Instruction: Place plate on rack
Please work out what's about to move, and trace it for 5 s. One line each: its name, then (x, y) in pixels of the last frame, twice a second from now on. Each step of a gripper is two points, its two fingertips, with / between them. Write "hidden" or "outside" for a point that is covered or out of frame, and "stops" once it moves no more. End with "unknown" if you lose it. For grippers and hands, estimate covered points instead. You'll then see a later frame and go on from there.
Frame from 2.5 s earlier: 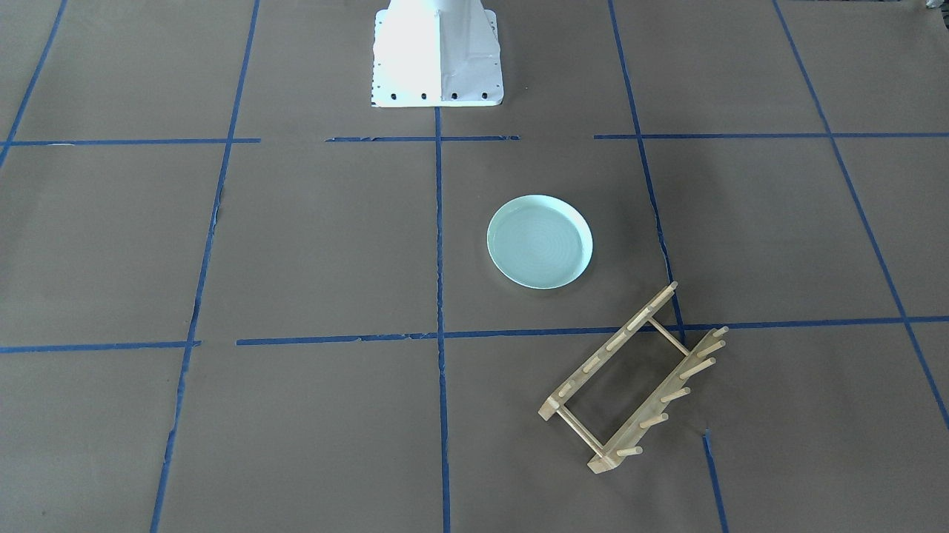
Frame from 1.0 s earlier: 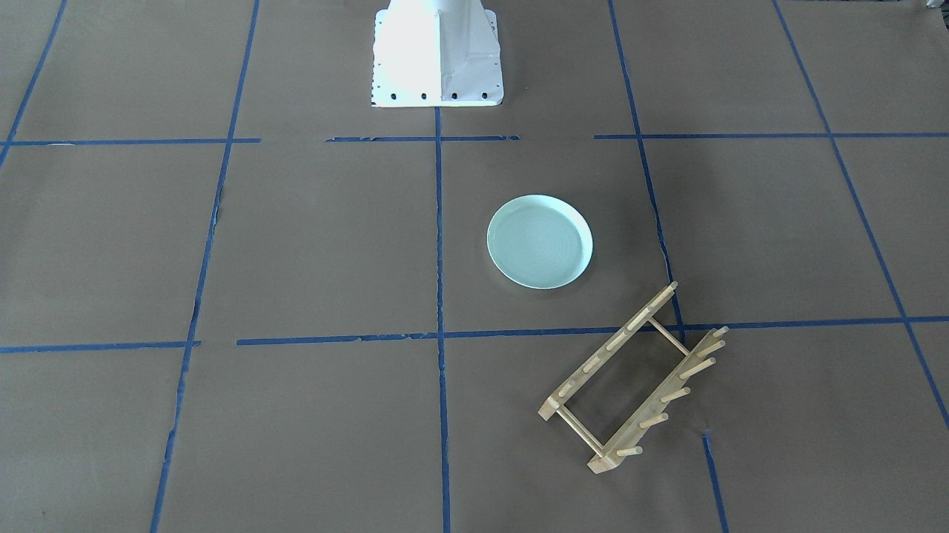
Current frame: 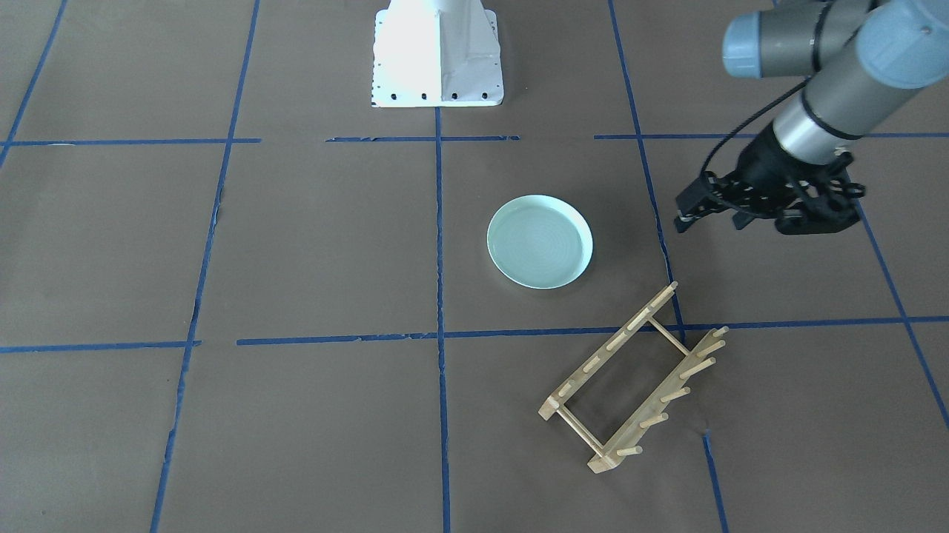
light blue plate: (540, 241) (540, 241) (540, 241) (539, 242) (535, 243) (549, 254) (572, 270) (595, 287) (622, 332) (648, 379) (648, 392)
robot's left gripper: (738, 226)/(684, 228) (574, 239)/(523, 248) (512, 247)/(465, 260) (504, 248)/(468, 258) (490, 253)/(486, 254) (485, 252)/(483, 252) (496, 229)/(495, 229) (582, 254)/(581, 253) (658, 349)/(658, 348) (664, 379)/(664, 379) (645, 373)/(644, 373)

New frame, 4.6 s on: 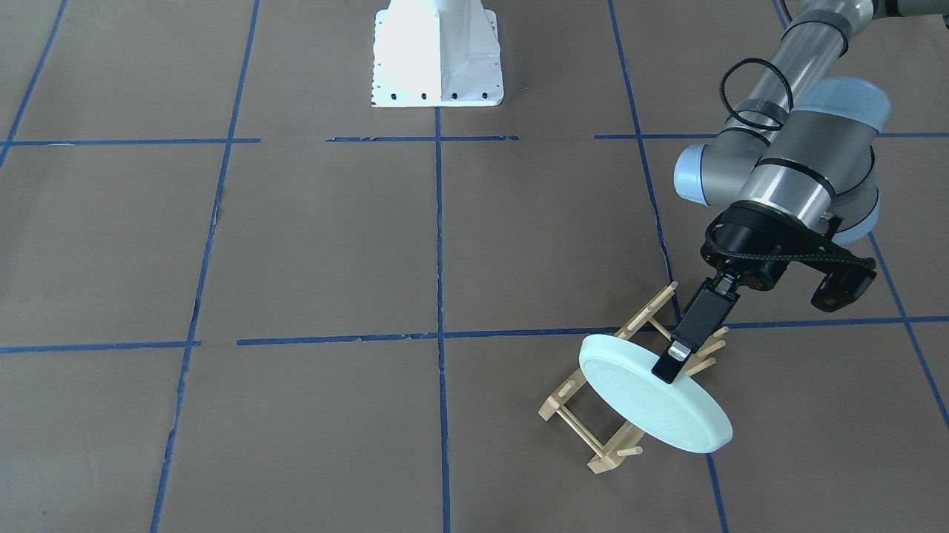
light blue plate: (655, 392) (646, 392) (632, 397) (620, 402) stops
robot's left gripper: (659, 378)/(659, 378) (643, 375)/(643, 375) (638, 380)/(638, 380) (636, 382)/(632, 381) (678, 353)/(657, 352) (851, 319)/(802, 313) outside/(947, 290) outside outside outside outside

